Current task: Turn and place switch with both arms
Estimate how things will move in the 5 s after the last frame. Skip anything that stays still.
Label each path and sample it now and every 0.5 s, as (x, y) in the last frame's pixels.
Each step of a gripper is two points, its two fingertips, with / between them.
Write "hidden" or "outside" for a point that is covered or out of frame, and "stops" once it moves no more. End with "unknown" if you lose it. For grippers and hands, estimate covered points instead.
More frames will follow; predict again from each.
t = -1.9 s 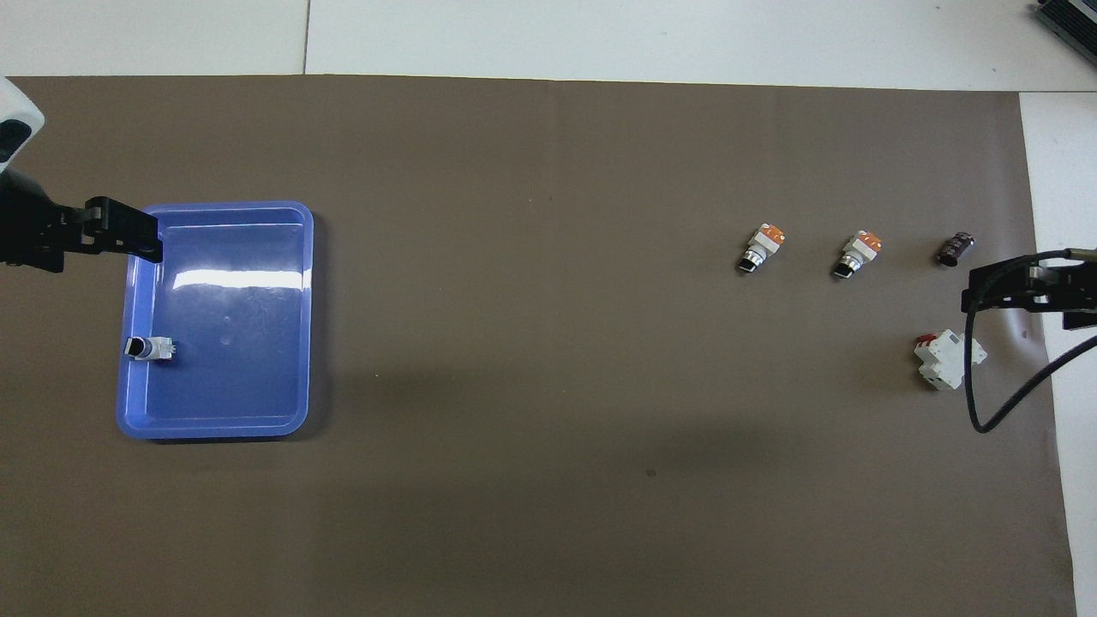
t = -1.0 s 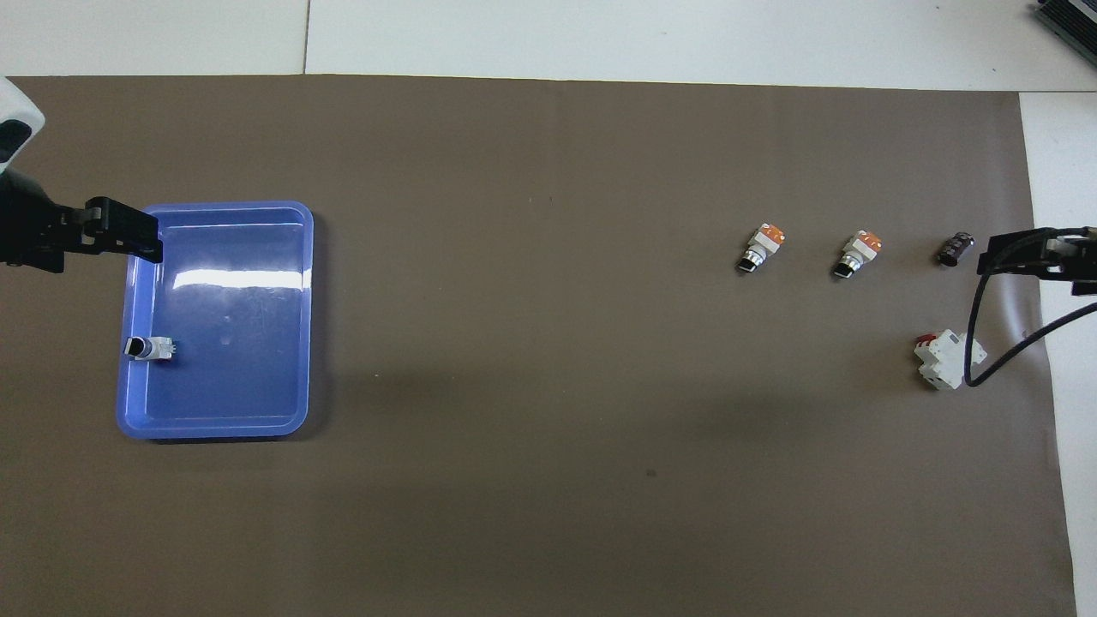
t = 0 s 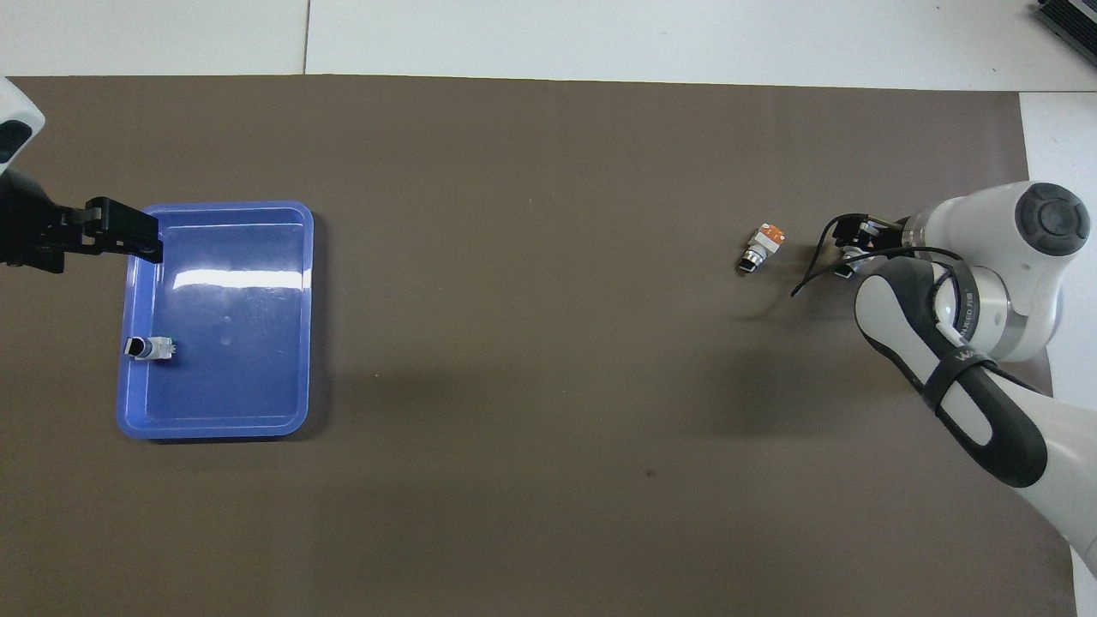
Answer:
white and orange rotary switch: (857, 254) (857, 254) (857, 260) (842, 254) (795, 241) (693, 241) (566, 243) (504, 262) (449, 290) (446, 309) (446, 310)
robot's left gripper: (154, 252)/(61, 261) (154, 252)/(61, 261) (154, 252)/(61, 261) (154, 252)/(61, 261) (154, 252)/(61, 261) (154, 252)/(61, 261) (155, 252)/(62, 260) (216, 246)/(129, 257) (291, 228)/(225, 257) (333, 232)/(292, 268) (370, 244)/(336, 284)
robot's right gripper: (931, 267)/(874, 241) (924, 265)/(873, 233) (908, 264)/(885, 249) (868, 262)/(853, 238) (813, 263)/(805, 228) (683, 289)/(678, 245) (537, 275)/(540, 230) (507, 285)/(508, 241) (448, 311)/(446, 267) (448, 336)/(443, 293) (448, 337)/(443, 293)

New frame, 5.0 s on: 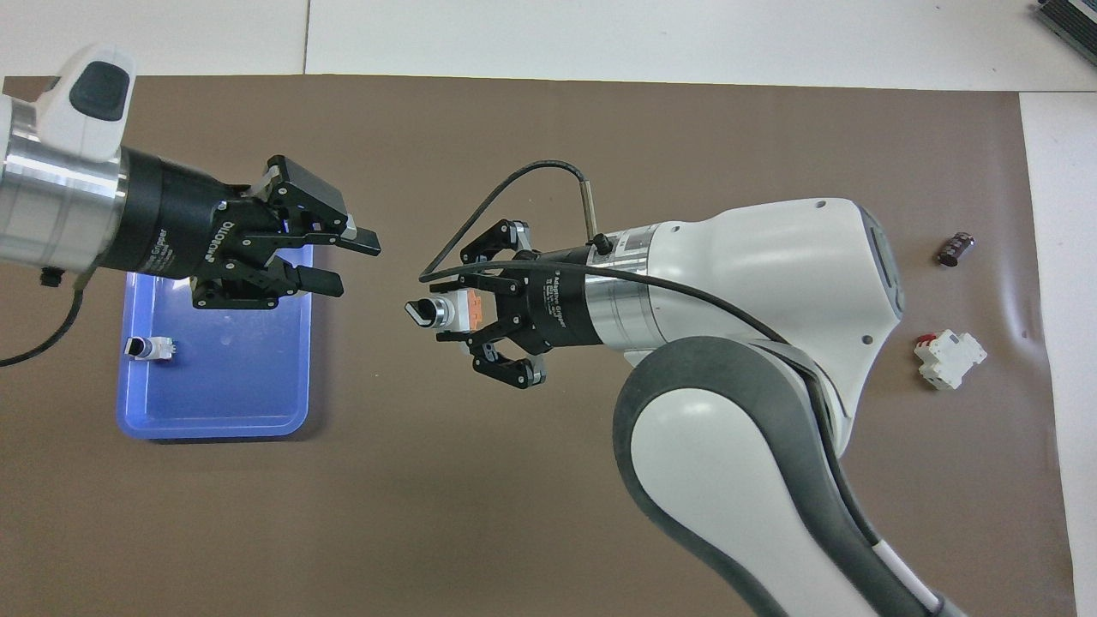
robot's left gripper: (373, 244)/(339, 284) (383, 256)/(353, 308) (414, 309)/(387, 355) (411, 275)/(392, 324) (409, 261)/(394, 307) (424, 255)/(411, 298) (424, 257)/(412, 296) (427, 264)/(414, 302) (428, 280)/(413, 318) (430, 280)/(416, 316) (443, 288)/(430, 321)

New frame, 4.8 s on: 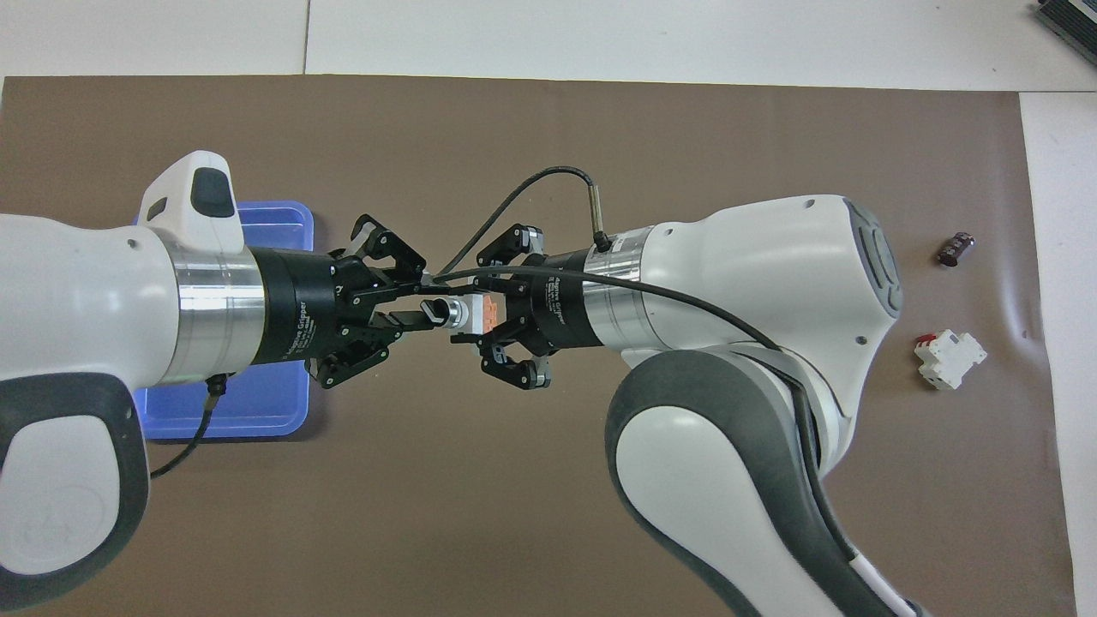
robot's left gripper: (441, 286)/(427, 320) (443, 291)/(430, 320) (440, 295)/(430, 318) (437, 304)/(432, 314) (437, 304)/(432, 314) (437, 304)/(433, 314) (439, 301)/(438, 313) (435, 308)/(439, 318) (427, 309)/(434, 316) stops

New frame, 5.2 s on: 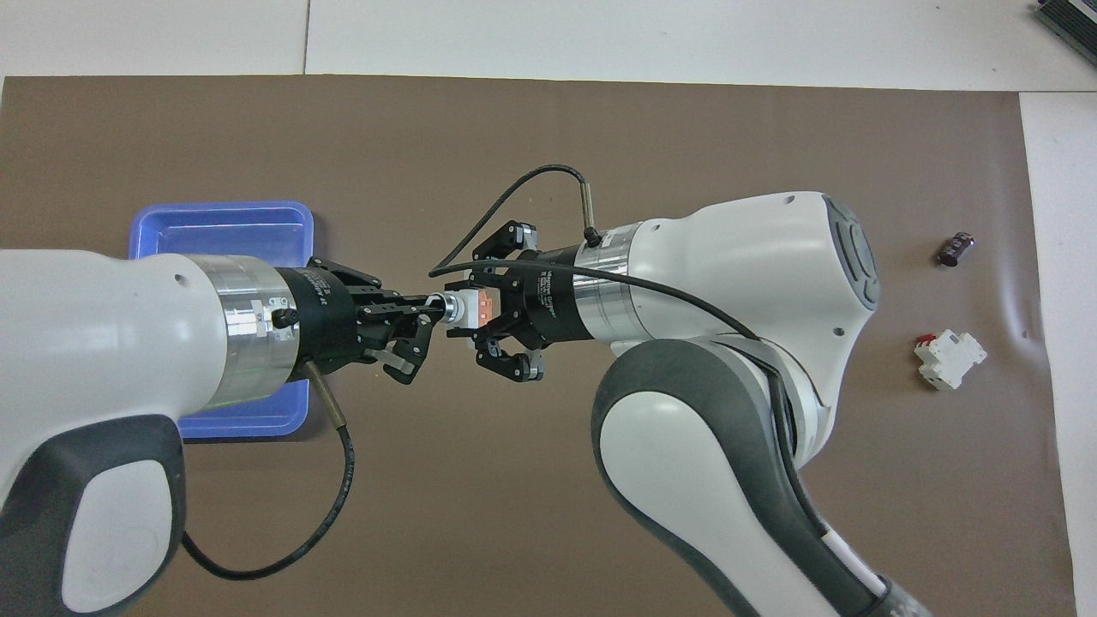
white and orange rotary switch: (458, 308) (413, 286) (345, 261) (281, 267) (234, 276) (211, 285) (209, 303) (209, 323) (213, 335) (225, 331) (248, 301)
robot's left gripper: (425, 308)/(432, 315) (386, 289)/(394, 295) (319, 261)/(325, 268) (253, 264)/(257, 273) (194, 269)/(194, 278) (191, 280)/(187, 287) (189, 295)/(183, 300) (196, 319)/(189, 320) (199, 333)/(192, 333) (207, 337)/(200, 336) (195, 302)/(178, 300)
robot's right gripper: (460, 334)/(460, 293) (469, 367)/(465, 272) (496, 405)/(478, 310) (615, 432)/(555, 355) (774, 330)/(687, 298) (881, 271)/(786, 260) (969, 250)/(866, 243) (1074, 274)/(961, 267) (1089, 277)/(976, 273) outside/(986, 301) outside/(1013, 317)

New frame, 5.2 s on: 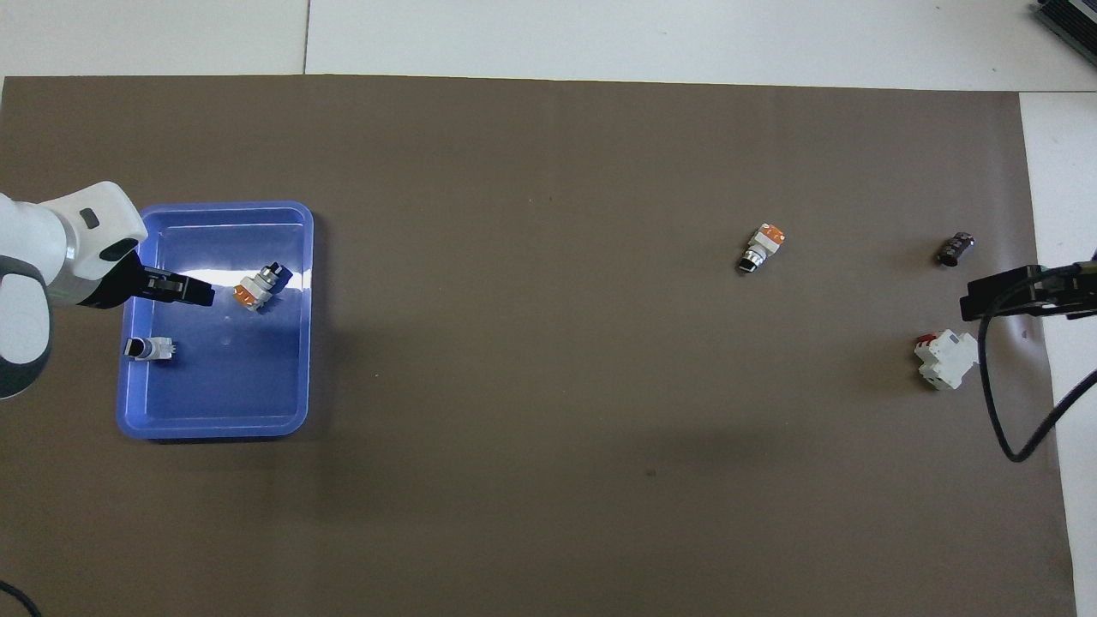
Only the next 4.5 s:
robot's left gripper: (212, 297)/(170, 290) (229, 278)/(175, 263) (273, 286)/(208, 270) (226, 281)/(138, 265) (206, 274)/(117, 262) (224, 257)/(136, 244) (219, 256)/(131, 248) (195, 253)/(106, 251) (182, 258)/(92, 255) (182, 260)/(92, 257)
robot's right gripper: outside/(1011, 318) outside/(1006, 318) outside/(1006, 316) outside/(1009, 314) outside/(1053, 311) outside/(1058, 311) outside/(1051, 312) outside/(1042, 314) stops

